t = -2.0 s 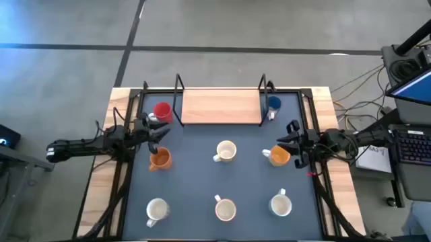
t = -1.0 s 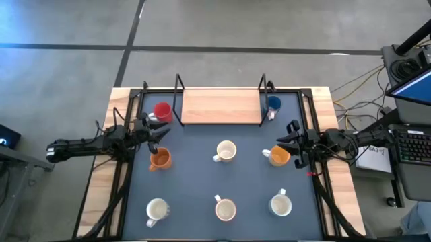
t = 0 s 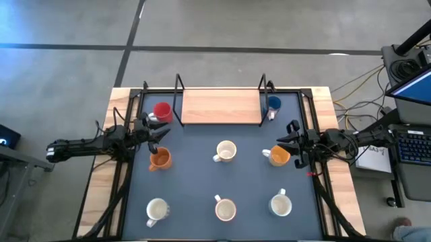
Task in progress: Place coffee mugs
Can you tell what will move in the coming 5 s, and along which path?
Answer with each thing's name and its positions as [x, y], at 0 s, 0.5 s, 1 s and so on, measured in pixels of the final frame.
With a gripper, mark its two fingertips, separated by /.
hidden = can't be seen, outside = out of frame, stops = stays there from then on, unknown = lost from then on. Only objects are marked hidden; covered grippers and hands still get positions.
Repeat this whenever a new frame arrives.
robot's right gripper: [274, 146]/[273, 143] [274, 146]/[273, 143] [274, 146]/[273, 143] [274, 146]/[273, 143] [274, 146]/[273, 143] [274, 146]/[273, 143] [274, 146]/[273, 143] [274, 145]/[273, 143] [273, 141]/[273, 139] [272, 134]/[272, 131] [278, 128]/[282, 123]

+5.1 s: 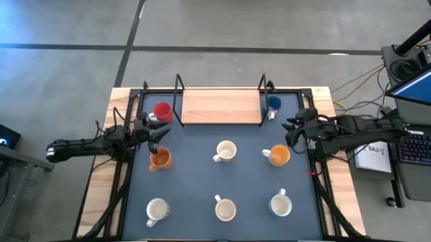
blue mug: [273, 106] [273, 106] [273, 106] [273, 106] [275, 106] [277, 105] [279, 104] [284, 115] [275, 126] [261, 132] [252, 132]
robot's right gripper: [279, 126]/[283, 122] [278, 121]/[283, 117] [276, 106]/[281, 102] [281, 100]/[287, 98] [277, 103]/[282, 102] [277, 104]/[278, 104] [286, 99]/[286, 99] [291, 108]/[292, 108] [280, 120]/[280, 120] [265, 122]/[265, 122] [254, 123]/[254, 123]

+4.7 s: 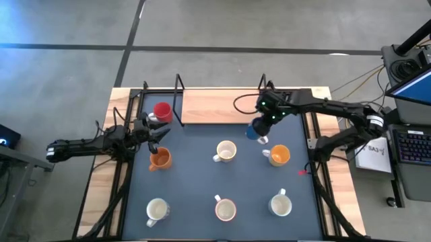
blue mug: [255, 132] [249, 132] [246, 135] [243, 139] [241, 140] [243, 139] [243, 136] [238, 133] [234, 133] stops
robot's right gripper: [259, 123]/[259, 123] [252, 124]/[252, 124] [248, 128]/[248, 128] [245, 131]/[245, 131] [243, 132]/[243, 131] [242, 131]/[242, 131] [243, 126]/[243, 126] [238, 123]/[238, 123] [230, 123]/[230, 123] [229, 131]/[229, 131] [229, 130]/[229, 128]

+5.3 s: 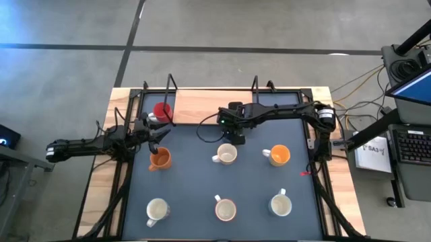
wooden shelf with black frame: [213, 106] [215, 106] [217, 106] [220, 106] [224, 107] stops
robot's right gripper: [231, 126]/[231, 123] [238, 110]/[240, 107] [252, 103]/[255, 101] [258, 100]/[260, 98] [263, 100]/[265, 98] [261, 101]/[263, 99] [268, 138]/[269, 135] [275, 161]/[275, 155] [279, 168]/[279, 162] [277, 165]/[277, 164] [267, 159]/[267, 159]

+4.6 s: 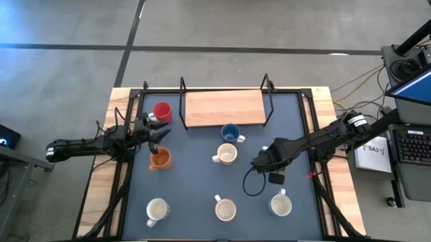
yellow-orange mug with white handle: [276, 154] hidden hidden hidden hidden hidden hidden hidden [250, 101] hidden hidden
robot's right gripper: [276, 165]/[276, 164] [265, 156]/[265, 156] [256, 134]/[256, 134] [251, 120]/[251, 120] [249, 118]/[249, 118] [250, 116]/[250, 115] [250, 114]/[250, 114] [245, 113]/[247, 109] [251, 112]/[252, 108] [248, 113]/[249, 109] [248, 110]/[248, 110]

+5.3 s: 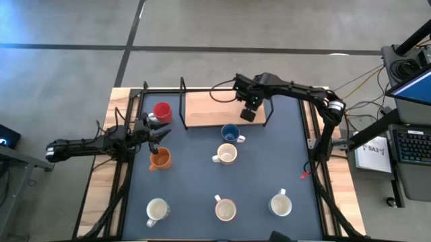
robot's right gripper: [250, 105]/[250, 105] [251, 97]/[251, 97] [249, 96]/[249, 96] [249, 96]/[249, 96] [248, 97]/[249, 97] [249, 99]/[249, 99] [248, 97]/[248, 97] [249, 98]/[249, 97] [250, 97]/[251, 95] [249, 92]/[250, 90] [244, 102]/[245, 99]

